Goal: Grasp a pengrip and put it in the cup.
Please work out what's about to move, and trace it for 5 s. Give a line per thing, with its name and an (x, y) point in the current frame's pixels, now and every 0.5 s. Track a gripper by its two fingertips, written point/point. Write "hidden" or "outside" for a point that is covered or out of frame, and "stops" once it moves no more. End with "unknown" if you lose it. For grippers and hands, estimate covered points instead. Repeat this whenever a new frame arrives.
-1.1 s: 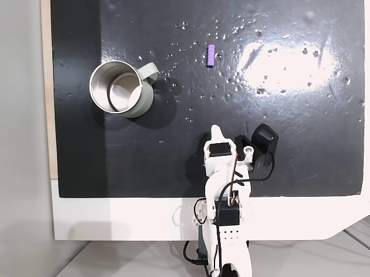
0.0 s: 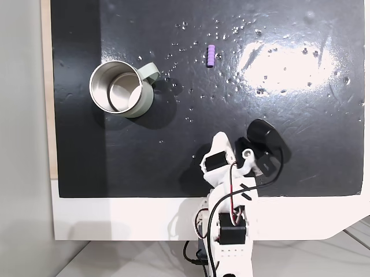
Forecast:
gripper: (225, 132)/(225, 132) (235, 110)/(234, 110) (236, 76)/(232, 74) (217, 71)/(195, 67) (220, 67)/(198, 64) (220, 61)/(199, 59) (220, 59)/(200, 56) (219, 59)/(206, 57) (216, 58)/(215, 58) (218, 46)/(217, 46) (164, 59)/(163, 58)

